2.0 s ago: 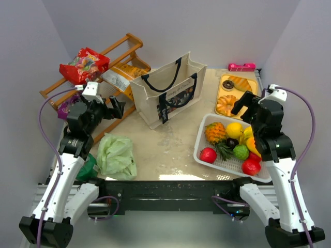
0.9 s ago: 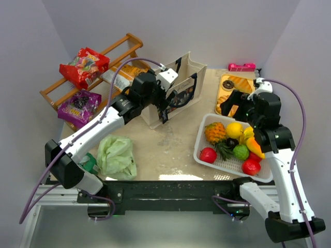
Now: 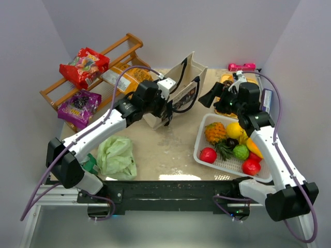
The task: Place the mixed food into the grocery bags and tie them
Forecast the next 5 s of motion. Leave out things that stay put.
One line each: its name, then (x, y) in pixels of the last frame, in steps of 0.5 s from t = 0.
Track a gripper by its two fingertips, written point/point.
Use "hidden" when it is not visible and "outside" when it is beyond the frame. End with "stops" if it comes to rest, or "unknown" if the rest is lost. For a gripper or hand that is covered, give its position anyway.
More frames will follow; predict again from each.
beige canvas tote bag: (174, 92) (184, 101) (178, 105) (177, 114) (178, 116) (178, 116) (179, 117) (180, 118) stops
red snack bag: (84, 67) (84, 67) (84, 67) (84, 67) (84, 67) (83, 67) (98, 62) (171, 90) (190, 103) (181, 118) (176, 132)
robot's left gripper: (165, 108)/(165, 108) (180, 117)/(180, 117) (139, 76)/(158, 85) (85, 60)/(109, 63) (81, 69)/(103, 75) (88, 68)/(91, 69) (97, 64)/(97, 64) (180, 83)/(180, 83) (179, 99)/(179, 99) (174, 111)/(177, 112) (133, 74)/(152, 79)
robot's right gripper: (199, 99)/(213, 104) (186, 97)/(198, 102) (188, 105)/(188, 105) (188, 113)/(188, 113) (188, 116)/(188, 116) (190, 117)/(190, 117) (192, 117)/(192, 117) (193, 118)/(193, 118) (196, 119)/(196, 119) stops

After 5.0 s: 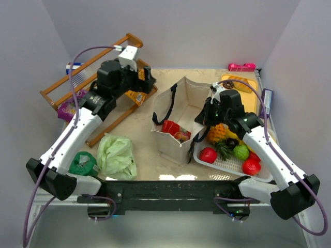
purple snack bag: (80, 108) (80, 108) (80, 108) (79, 107) (106, 109) (162, 109) (176, 112) (180, 120) stops
robot's left gripper: (139, 75)/(157, 81) (95, 92)/(114, 97) (85, 99)/(100, 104) (88, 100)/(89, 100) (111, 100)/(111, 100) (162, 100)/(162, 100) (172, 88)/(184, 98) (128, 72)/(147, 79) (122, 81)/(134, 88) (120, 84)/(126, 88) (122, 85)/(126, 88)

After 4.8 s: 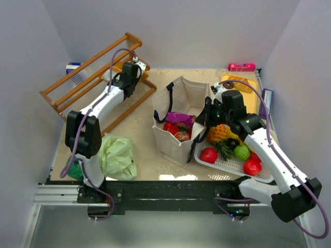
orange snack bag: (126, 75) (127, 79) (129, 82) (130, 84) (130, 84) (130, 84) (130, 82) (136, 80) (160, 95) (180, 109) (185, 116)
robot's left gripper: (122, 85)/(126, 87) (122, 85)/(127, 88) (125, 86)/(126, 86) (126, 86)/(126, 86) (128, 84)/(138, 89) (129, 77)/(140, 83) (132, 79)/(132, 79) (136, 74)/(136, 74) (157, 68)/(157, 68) (171, 101)/(172, 101) (151, 85)/(168, 92)

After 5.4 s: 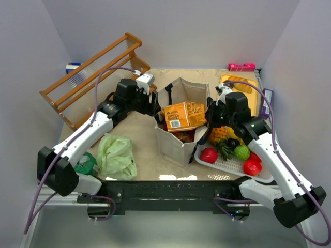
beige canvas tote bag: (182, 120) (182, 107) (181, 91) (184, 91) stops
red snack bag: (179, 134) (179, 115) hidden hidden hidden hidden hidden hidden hidden hidden hidden
purple snack bag: hidden (180, 110) (180, 91) stops
orange snack bag: (185, 116) (187, 98) (185, 80) (190, 81) stops
light green plastic bag: (116, 157) (116, 157) (116, 157) (116, 157) (116, 157) (117, 157) (128, 148) (148, 133) (150, 132) (149, 132) (148, 130)
robot's left gripper: (150, 104)/(161, 108) (164, 86)/(164, 86) (156, 71)/(160, 73) (126, 59)/(146, 65) (111, 82)/(129, 83) (113, 82)/(131, 83) (114, 82)/(132, 84) (122, 105)/(137, 109) (127, 120)/(141, 121) (133, 123)/(140, 122) (134, 125)/(134, 125)
robot's right gripper: (200, 120)/(201, 120) (201, 106)/(201, 106) (197, 87)/(201, 87) (192, 83)/(210, 78) (135, 161)/(147, 149) (130, 168)/(139, 162) (147, 150)/(148, 150) (156, 139)/(172, 132) (148, 133)/(163, 128) (143, 132)/(157, 128) (154, 127)/(154, 127)

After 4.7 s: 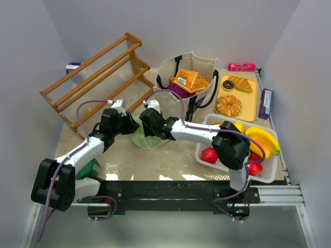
robot's left gripper: (134, 125)/(138, 125) (125, 119)/(125, 119) (119, 122)/(119, 122) (113, 112)/(128, 111) (141, 114)/(156, 125) (166, 141)/(171, 160) (159, 140)/(164, 156) (160, 130)/(160, 130) (153, 109)/(153, 109) (156, 115)/(156, 115) (158, 119)/(158, 119)
robot's right gripper: (147, 130)/(156, 127) (163, 128)/(163, 127) (183, 142)/(183, 142) (155, 130)/(167, 127) (171, 117)/(188, 116) (181, 120)/(198, 120) (183, 120)/(199, 119) (196, 119)/(213, 119) (172, 133)/(182, 126) (147, 147)/(158, 140) (153, 135)/(164, 132)

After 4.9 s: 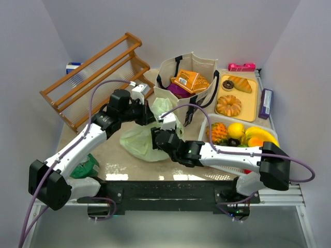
light green plastic bag: (151, 134) (153, 133) (150, 133) (145, 133) (147, 134) (150, 136) (152, 136) (151, 137) (150, 139) (154, 140) (157, 138)
robot's left gripper: (157, 118)/(157, 118) (156, 118)/(156, 118) (162, 118)/(164, 120) (131, 109)/(145, 118) (148, 118)/(158, 135) (157, 123)/(162, 130) (158, 105)/(158, 105) (158, 104)/(158, 104) (158, 105)/(158, 105) (147, 102)/(147, 102) (133, 98)/(133, 98)
robot's right gripper: (152, 136)/(163, 133) (159, 132)/(159, 131) (157, 141)/(157, 141) (159, 134)/(159, 134) (156, 125)/(156, 125) (154, 121)/(154, 121) (174, 113)/(184, 112) (153, 141)/(162, 138) (148, 150)/(158, 147) (154, 142)/(154, 142) (154, 160)/(154, 160)

